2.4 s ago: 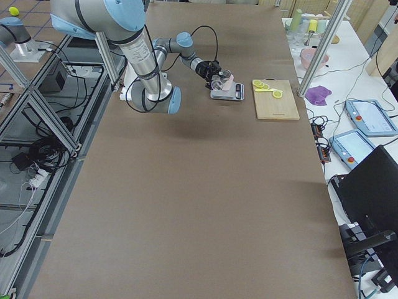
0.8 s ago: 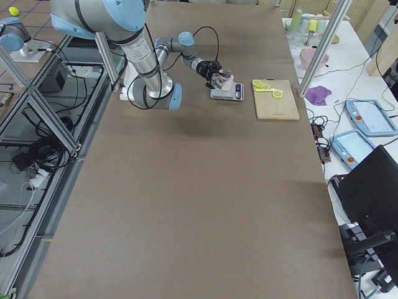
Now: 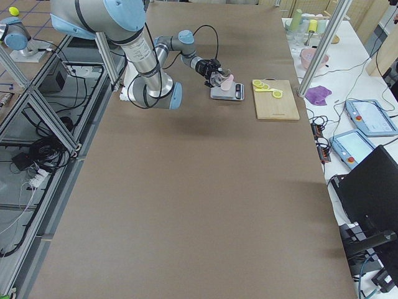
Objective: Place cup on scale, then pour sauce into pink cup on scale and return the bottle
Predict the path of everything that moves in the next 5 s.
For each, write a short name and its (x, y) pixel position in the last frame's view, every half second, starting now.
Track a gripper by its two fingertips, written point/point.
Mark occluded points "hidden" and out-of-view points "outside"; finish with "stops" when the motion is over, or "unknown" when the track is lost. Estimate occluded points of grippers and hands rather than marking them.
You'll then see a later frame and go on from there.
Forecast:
black two-finger gripper: (224, 73)/(216, 80) (224, 72)/(216, 79) (224, 71)/(216, 78) (224, 71)/(216, 78) (224, 70)/(216, 77) (223, 70)/(216, 77) (223, 69)/(217, 76) (224, 68)/(217, 74) (224, 69)/(218, 74) (225, 75)/(220, 75) (228, 78)/(224, 76)

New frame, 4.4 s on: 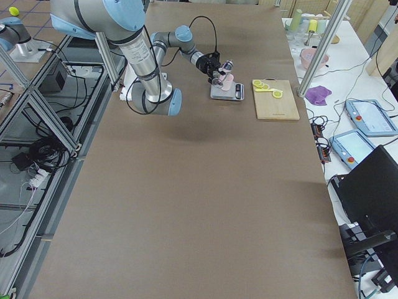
clear glass sauce bottle with metal spout: (223, 74) (226, 76) (229, 77) (235, 87) (241, 99) (242, 111) (241, 122) (241, 133) (240, 136) (238, 139) (237, 141)
black two-finger gripper: (225, 74)/(220, 75) (228, 78)/(223, 76) (231, 82)/(227, 76) (237, 95)/(233, 88) (243, 110)/(239, 102) (243, 122)/(240, 113) (243, 134)/(240, 125) (242, 145)/(240, 135) (241, 148)/(239, 138) (240, 151)/(238, 141) (239, 152)/(237, 142)

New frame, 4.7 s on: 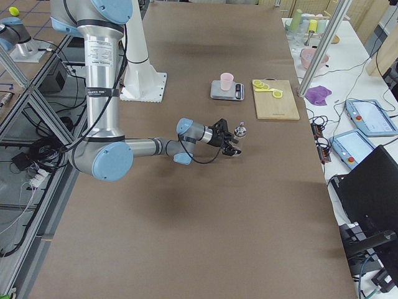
black two-finger gripper: (239, 152)/(238, 142) (238, 152)/(236, 142) (237, 153)/(235, 143) (237, 153)/(235, 142) (235, 154)/(233, 141) (234, 154)/(232, 140) (228, 152)/(226, 138) (222, 152)/(221, 137) (216, 156)/(215, 141) (210, 160)/(209, 144) (215, 174)/(215, 159)

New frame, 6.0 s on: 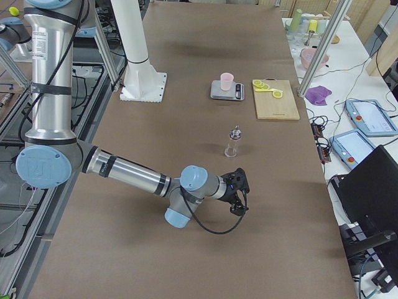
black two-finger gripper: (242, 215)/(247, 209) (250, 217)/(253, 212) (250, 215)/(252, 211) (243, 213)/(246, 209) (234, 219)/(235, 215) (224, 225)/(224, 221) (222, 225)/(222, 221) (223, 223)/(223, 219) stops

